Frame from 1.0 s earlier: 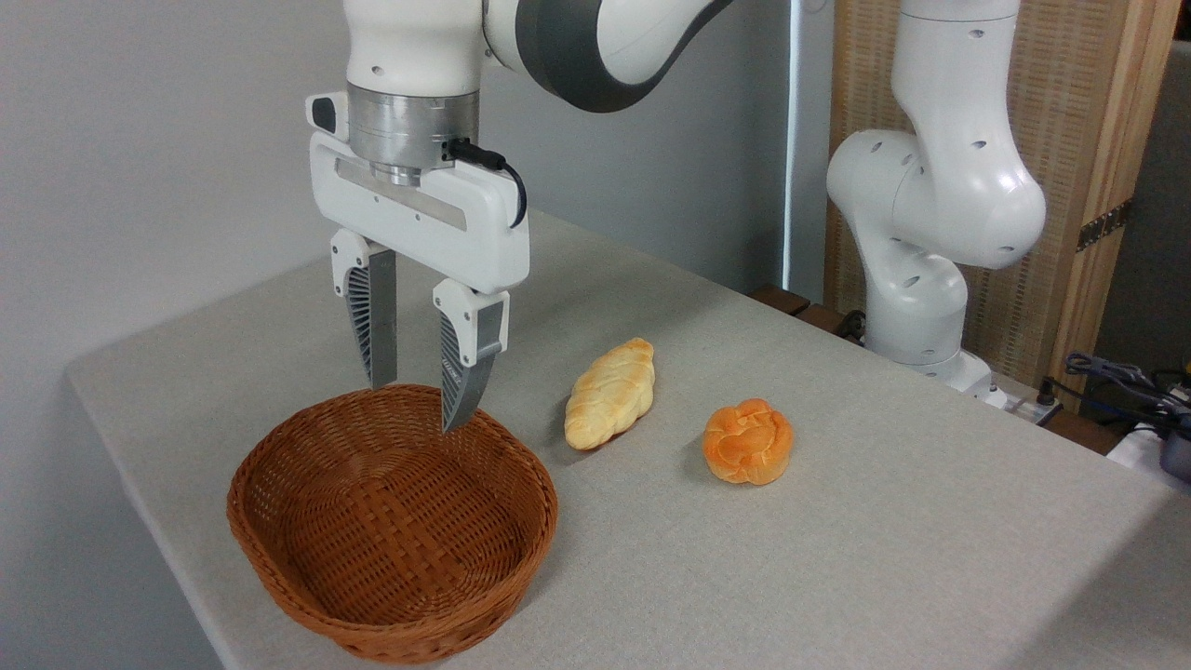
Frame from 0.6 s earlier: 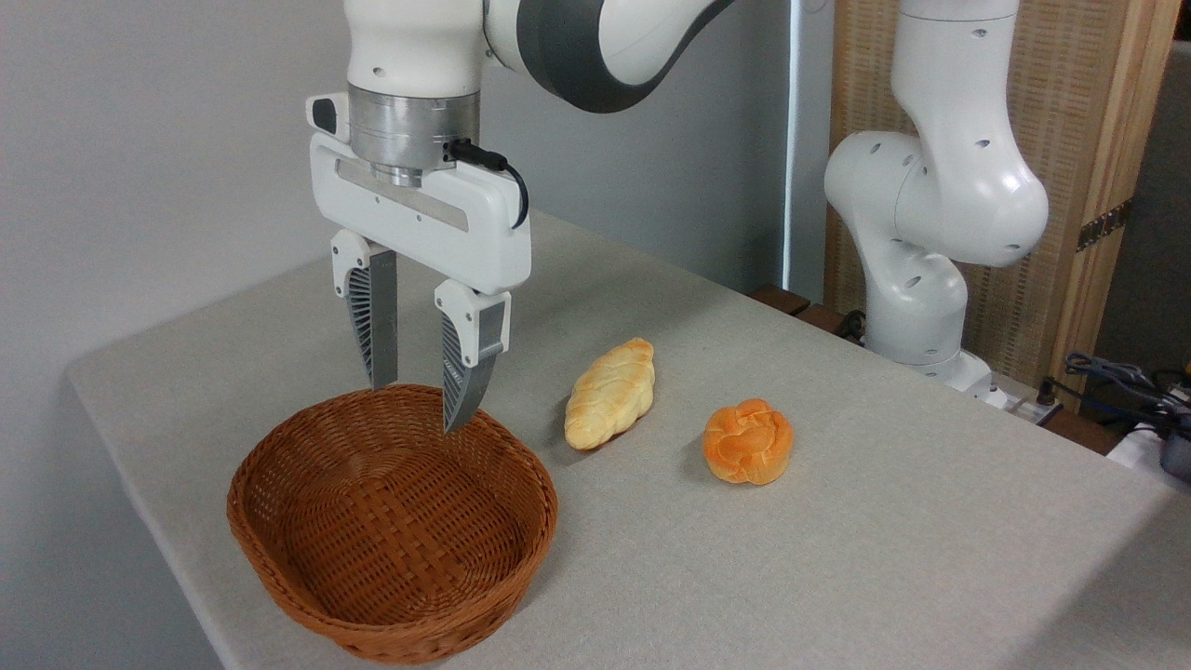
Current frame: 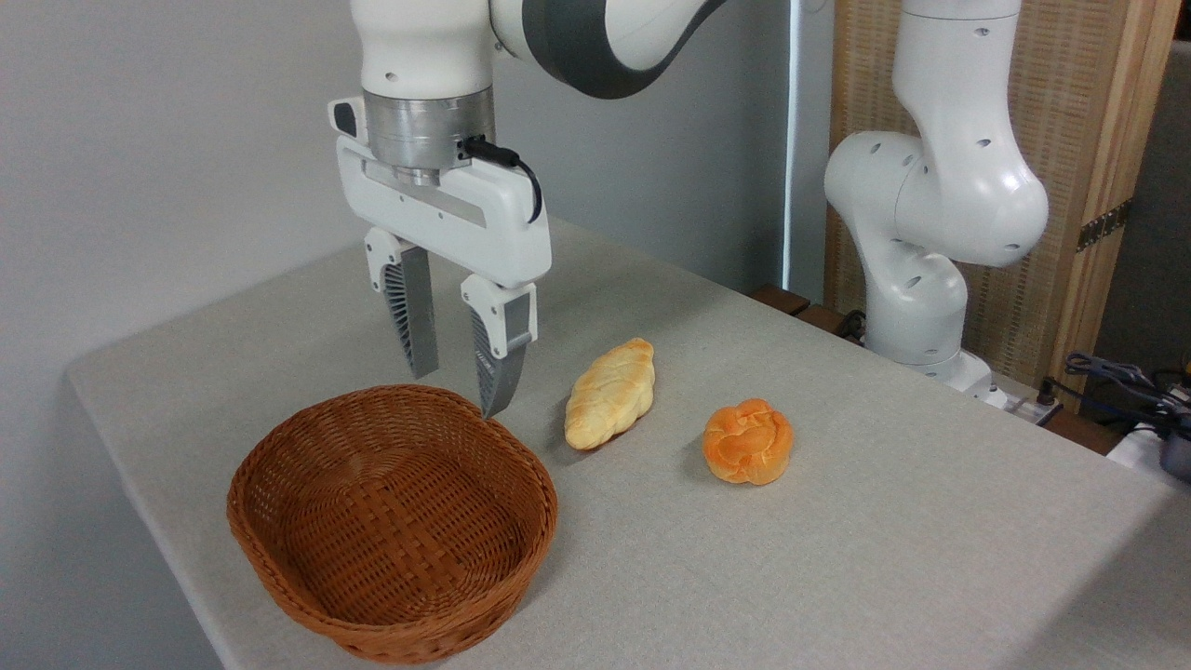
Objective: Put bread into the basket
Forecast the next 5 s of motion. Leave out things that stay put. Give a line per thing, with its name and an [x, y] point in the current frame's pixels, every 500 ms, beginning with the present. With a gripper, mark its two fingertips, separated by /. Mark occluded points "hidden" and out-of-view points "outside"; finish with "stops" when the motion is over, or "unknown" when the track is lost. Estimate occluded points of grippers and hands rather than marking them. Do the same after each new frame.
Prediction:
long pale bread loaf: [610, 393] [610, 393] [610, 393] [605, 394] [599, 395] [599, 393] [595, 391] [571, 365] [493, 383] [414, 402] [384, 437]
robot gripper: [424, 376]/[493, 415] [525, 363]/[583, 398] [569, 372]/[625, 408] [573, 376]/[627, 409] [577, 380]/[629, 411] [579, 381]/[616, 406] [577, 381]/[608, 402] [555, 352]/[584, 370] [479, 369]/[510, 390] [404, 386]/[435, 409] [372, 421]/[408, 451]

